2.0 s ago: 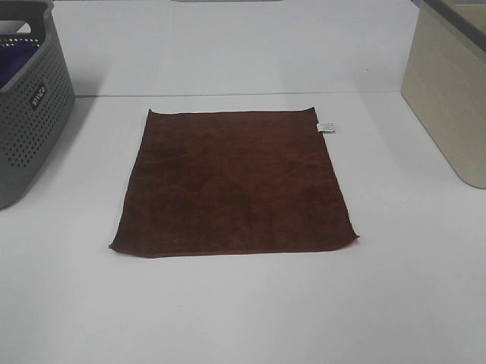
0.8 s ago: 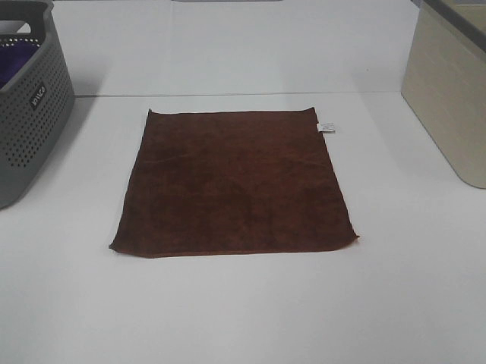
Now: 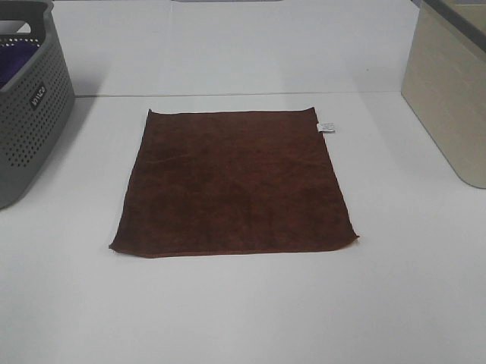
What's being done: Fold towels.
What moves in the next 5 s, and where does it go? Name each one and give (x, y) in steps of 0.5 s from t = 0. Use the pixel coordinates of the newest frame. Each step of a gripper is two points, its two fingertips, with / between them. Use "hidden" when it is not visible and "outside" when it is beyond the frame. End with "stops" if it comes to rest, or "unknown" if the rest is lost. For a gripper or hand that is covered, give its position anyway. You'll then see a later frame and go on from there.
left gripper: outside outside outside outside outside outside outside (83, 217)/(39, 245) (106, 210)/(67, 234) (131, 203)/(96, 225) (164, 202)/(128, 222)
right gripper: outside outside outside outside outside (440, 176)/(484, 201) (416, 182)/(467, 205) (378, 189)/(431, 210) (351, 190)/(395, 210) (329, 192)/(367, 214) (315, 189)/(349, 213)

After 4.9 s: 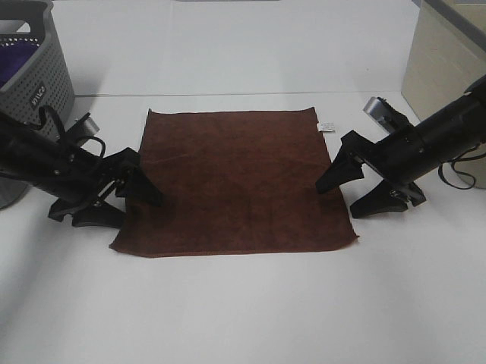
brown towel: (234, 184) (234, 184) (233, 185) (228, 196) (224, 218) (222, 188) (222, 176) stops
left gripper: (162, 201)/(125, 221) (177, 205)/(143, 222) (164, 220)/(158, 223) (142, 242)/(136, 245) (125, 259)/(118, 262) (138, 181)/(132, 184) (150, 153)/(144, 156) (155, 156)/(146, 160) (164, 145)/(130, 158) (148, 155)/(105, 171) (150, 163)/(117, 174)
right gripper: (317, 189)/(352, 213) (296, 190)/(332, 213) (305, 217)/(313, 219) (322, 220)/(328, 222) (332, 246)/(339, 248) (311, 169)/(317, 171) (303, 148)/(309, 150) (299, 147)/(312, 154) (288, 136)/(321, 153) (298, 137)/(337, 156) (302, 138)/(341, 156)

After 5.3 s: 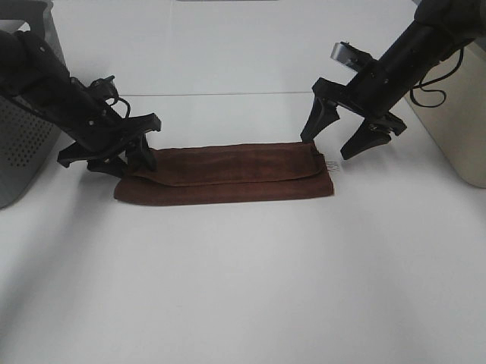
brown towel: (224, 174) (213, 175) (211, 175) (218, 173) (225, 171) (228, 170) stops
left gripper: (155, 167)/(131, 174) (134, 167)/(123, 172) (148, 161)/(142, 164) (192, 147)/(185, 151) (237, 134)/(228, 139) (238, 117)/(222, 124) (212, 96)/(184, 109) (195, 89)/(162, 103) (192, 94)/(158, 105) (190, 96)/(155, 106) (189, 100)/(154, 110)
right gripper: (302, 139)/(342, 156) (303, 140)/(344, 156) (304, 140)/(344, 155) (304, 140)/(344, 155) (304, 140)/(344, 155) (279, 126)/(315, 146) (236, 103)/(267, 130) (213, 107)/(239, 138) (219, 124)/(242, 154) (235, 118)/(257, 149) (246, 121)/(268, 150)

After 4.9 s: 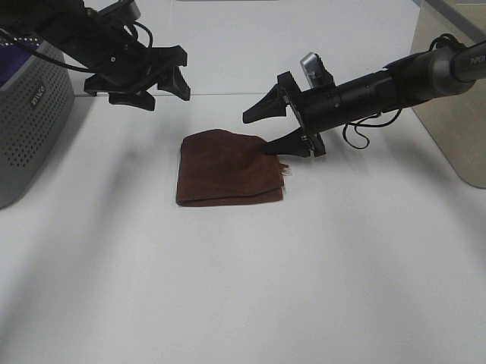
left gripper: (189, 97)/(154, 107) (186, 104)/(150, 113) (163, 70)/(123, 75) outside outside outside outside outside outside outside outside
right gripper: (244, 118)/(265, 149) (255, 124)/(280, 150) (300, 79)/(337, 100) (369, 66)/(421, 81) (441, 180)/(484, 193) outside outside outside outside outside outside

